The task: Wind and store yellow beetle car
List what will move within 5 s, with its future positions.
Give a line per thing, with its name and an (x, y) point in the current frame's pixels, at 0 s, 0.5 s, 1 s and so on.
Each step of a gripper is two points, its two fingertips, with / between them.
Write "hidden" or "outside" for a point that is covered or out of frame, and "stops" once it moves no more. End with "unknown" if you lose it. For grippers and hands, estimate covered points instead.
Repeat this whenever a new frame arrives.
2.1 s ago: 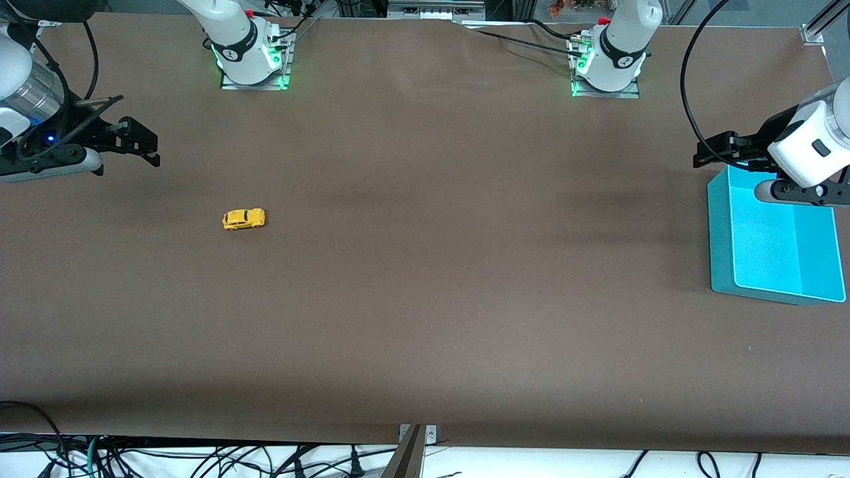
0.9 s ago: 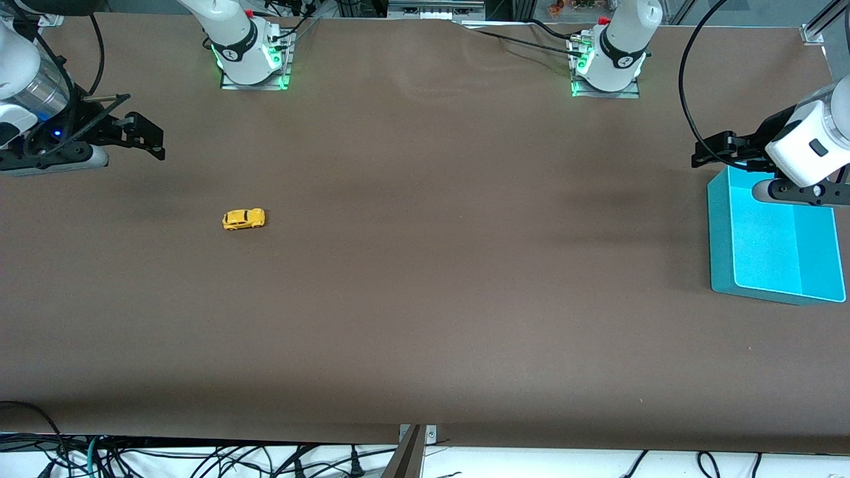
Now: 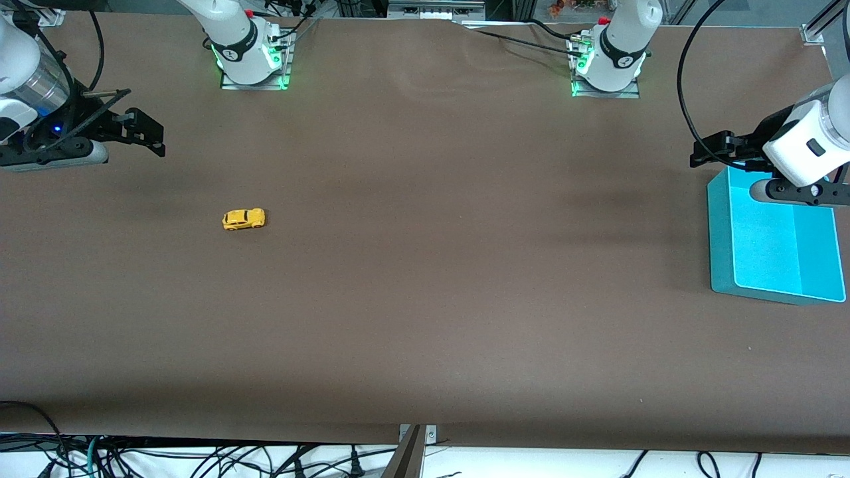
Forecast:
robot's right gripper: (109, 158)/(161, 152) (108, 156)/(160, 150) (116, 157)/(166, 151) (128, 164)/(177, 158) (160, 187)/(201, 169) (203, 212)/(222, 179) (238, 230)/(243, 198) (237, 232)/(241, 204) (239, 226)/(241, 211) stops

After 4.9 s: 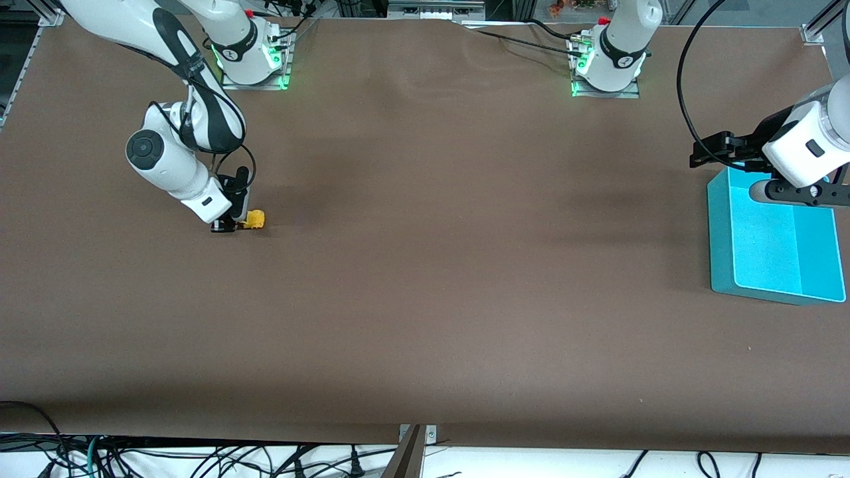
yellow toy beetle car: (244, 219) (227, 219) (185, 218) (192, 217) (248, 216) (356, 214) (475, 212) (593, 210) (618, 210) stops
robot's left gripper: (694, 161)/(744, 166) (694, 161)/(744, 166) (694, 161)/(744, 166) (694, 161)/(744, 166) (694, 161)/(744, 166) (689, 163)/(739, 168) (676, 160)/(720, 182) (652, 161)/(674, 200) (641, 166)/(650, 204) (637, 176)/(641, 211) (631, 179)/(636, 211)
robot's right gripper: (238, 226)/(241, 211) (224, 226)/(225, 212) (177, 223)/(180, 209) (177, 223)/(180, 207) (185, 235)/(188, 203) (182, 244)/(183, 208) (166, 251)/(171, 213) (125, 219)/(157, 182) (119, 173)/(168, 160) (104, 160)/(154, 152) (110, 160)/(158, 152)

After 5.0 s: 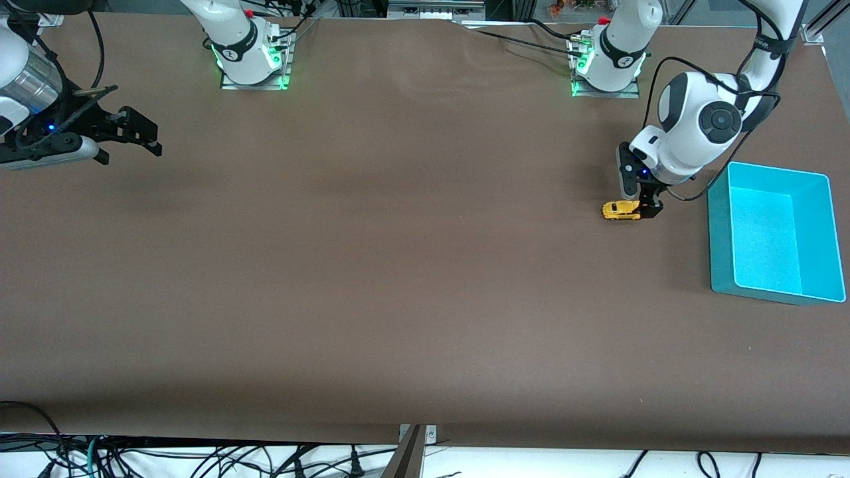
yellow toy beetle car: (624, 210) (624, 210) (624, 210) (624, 207) (654, 203) (717, 209) (754, 211) (751, 214) (744, 218) stops
robot's left gripper: (631, 179)/(635, 211) (621, 182)/(626, 213) (620, 185)/(625, 215) (619, 197)/(622, 212) (647, 190)/(649, 206) (722, 202)/(724, 220) (755, 203)/(756, 220) (747, 208)/(747, 224) (737, 212)/(738, 228) (743, 210)/(745, 236) (777, 204)/(783, 241)
robot's right gripper: (110, 160)/(158, 152) (105, 153)/(155, 144) (129, 150)/(180, 141) (131, 154)/(181, 145) stops

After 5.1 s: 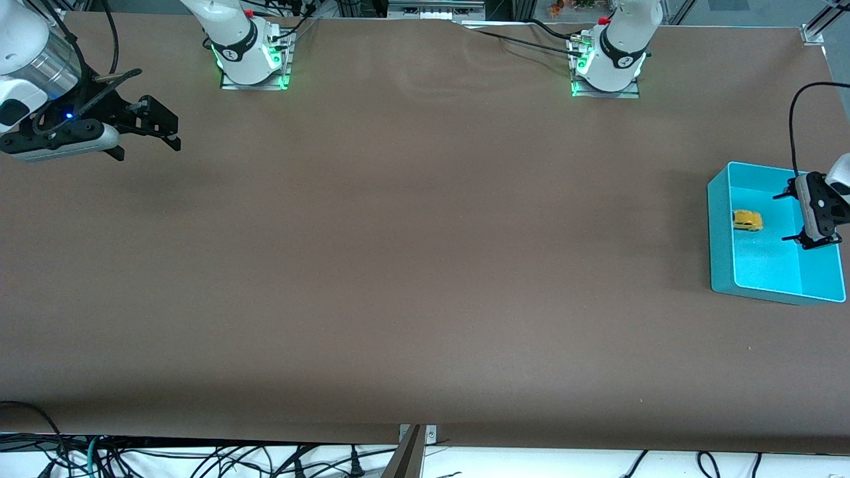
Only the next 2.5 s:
robot's left gripper: (776, 201)/(784, 238) (738, 181)/(755, 221) (698, 186)/(732, 222) (678, 183)/(725, 197) (686, 174)/(734, 172) (702, 160)/(754, 163)

